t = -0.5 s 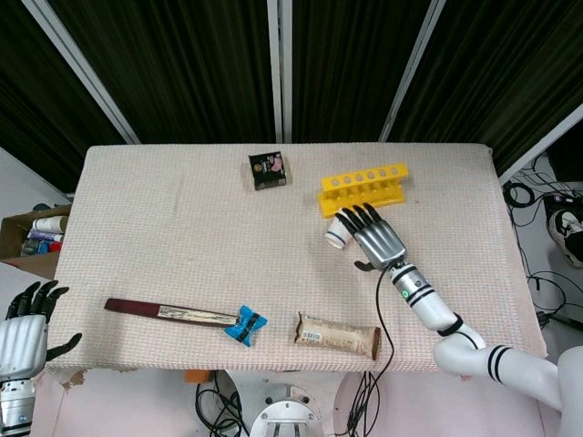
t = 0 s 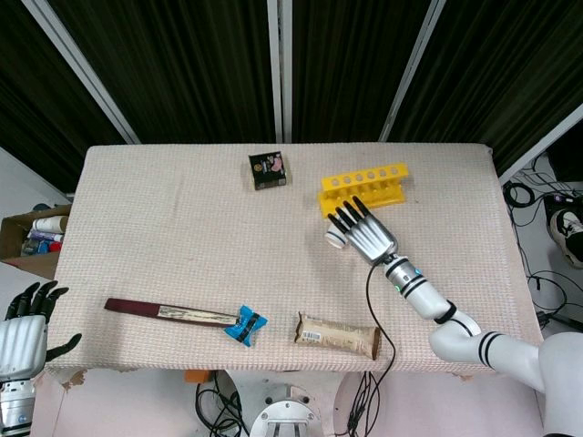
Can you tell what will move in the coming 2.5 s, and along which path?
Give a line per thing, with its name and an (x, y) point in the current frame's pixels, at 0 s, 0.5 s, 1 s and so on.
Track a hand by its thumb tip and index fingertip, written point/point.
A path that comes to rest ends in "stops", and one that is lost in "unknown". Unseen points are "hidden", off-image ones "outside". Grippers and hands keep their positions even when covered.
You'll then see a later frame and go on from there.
white paper cup: (342, 229) (342, 229) (332, 245) (328, 252) stops
right robot hand: (347, 249)/(329, 216) (333, 247)/(318, 229) (329, 258)/(314, 233) (325, 261)/(322, 238) (339, 266)/(337, 218) (443, 294)/(446, 243)

